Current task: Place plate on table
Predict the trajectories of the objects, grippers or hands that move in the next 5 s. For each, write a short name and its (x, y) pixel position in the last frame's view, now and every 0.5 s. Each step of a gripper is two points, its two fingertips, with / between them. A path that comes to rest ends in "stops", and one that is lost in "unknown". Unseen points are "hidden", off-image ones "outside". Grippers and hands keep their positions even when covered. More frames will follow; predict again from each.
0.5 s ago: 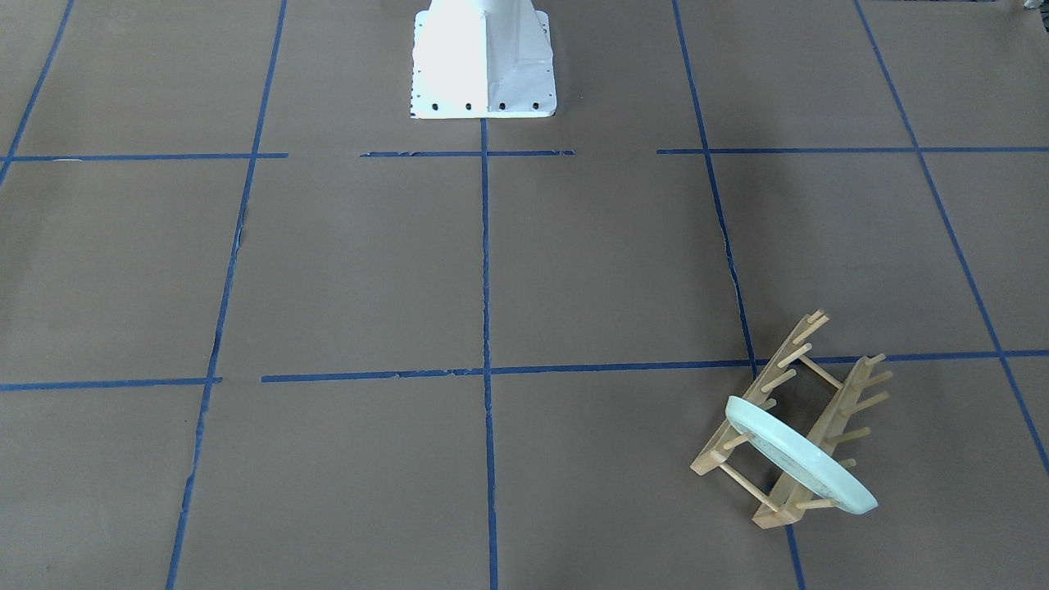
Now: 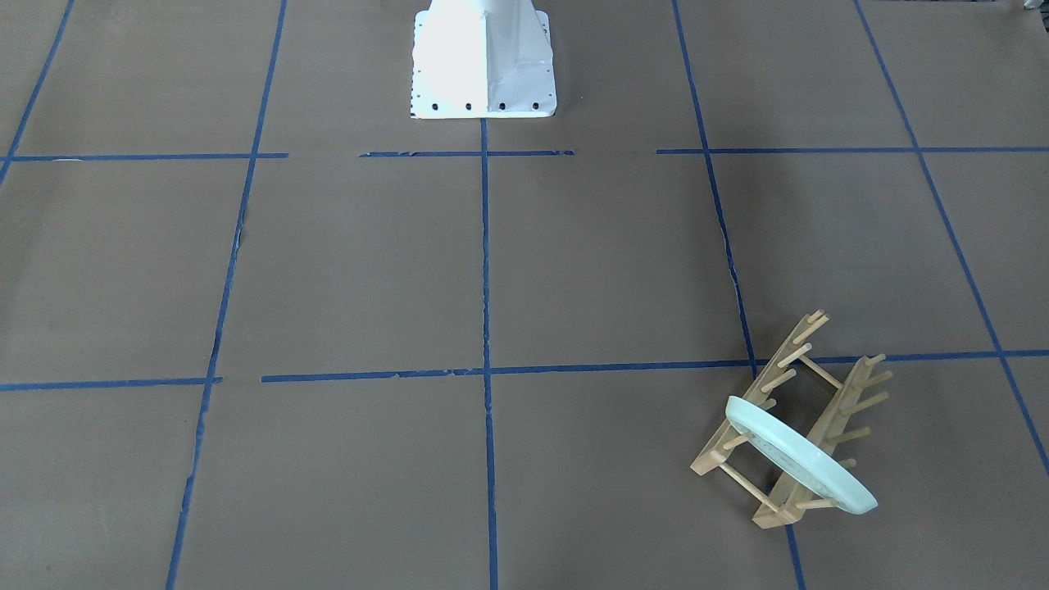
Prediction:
pale blue plate: (800, 454) (800, 454) (800, 454) (800, 454) (800, 454) (800, 454) (800, 454) (800, 454) (801, 453) (809, 445) (816, 436)
robot's left gripper: outside outside outside (1034, 332)/(1009, 338) (934, 381)/(944, 399) (837, 433)/(864, 467) (818, 442)/(842, 476) (833, 458)/(853, 487) (836, 476)/(854, 502) (836, 482)/(851, 503) (842, 487)/(842, 488)

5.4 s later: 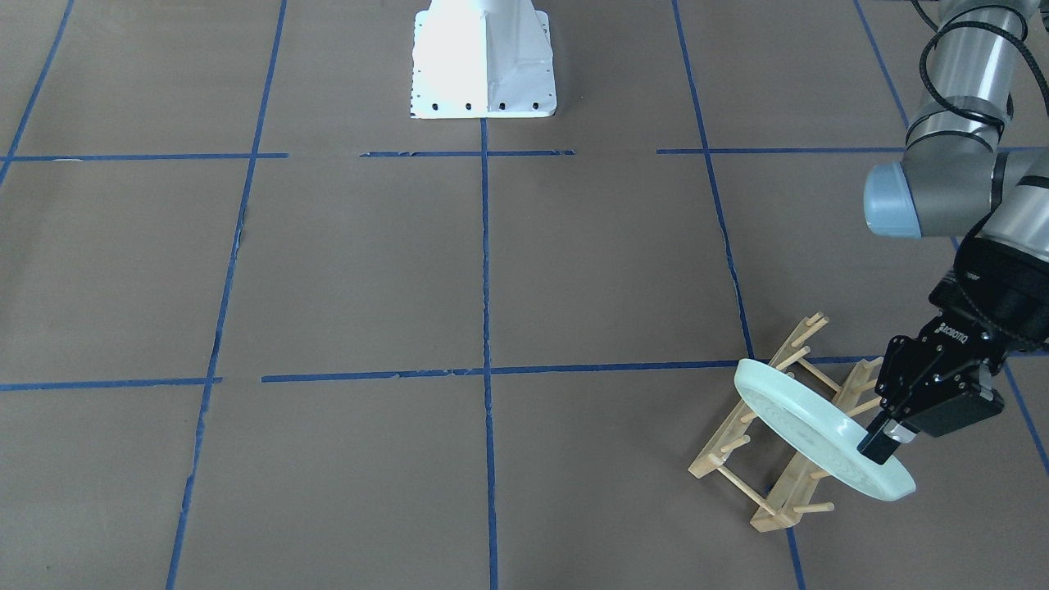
pale blue plate: (823, 429) (726, 372) (672, 298) (652, 272) (637, 257) (624, 243) stops
robot's left gripper: (867, 458)/(868, 459) (743, 411)/(742, 412) (611, 326)/(610, 327) (587, 272)/(586, 273) (574, 265)/(573, 266) (578, 265)/(562, 273) (660, 269)/(597, 283) (938, 307)/(857, 296) outside outside outside

